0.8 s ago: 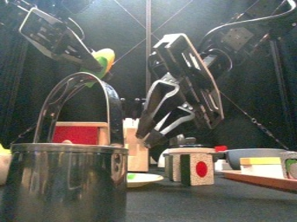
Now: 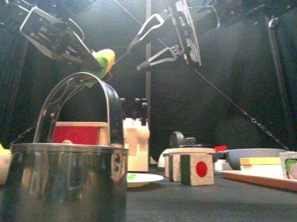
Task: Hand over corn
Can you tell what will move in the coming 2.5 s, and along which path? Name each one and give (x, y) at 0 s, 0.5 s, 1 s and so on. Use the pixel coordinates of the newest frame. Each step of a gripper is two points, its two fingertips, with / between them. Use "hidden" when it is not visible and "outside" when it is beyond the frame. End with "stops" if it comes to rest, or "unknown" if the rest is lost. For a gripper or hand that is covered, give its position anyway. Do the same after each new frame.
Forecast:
left gripper: (101, 69)/(110, 76) (102, 70)/(110, 76) (102, 70)/(109, 76) (102, 71)/(108, 76) (102, 68)/(104, 78) (96, 65)/(98, 73)
right gripper: (128, 51)/(138, 68) (106, 44)/(121, 68) (90, 53)/(105, 81) (91, 55)/(105, 80) (93, 56)/(106, 80) (95, 59)/(107, 80)

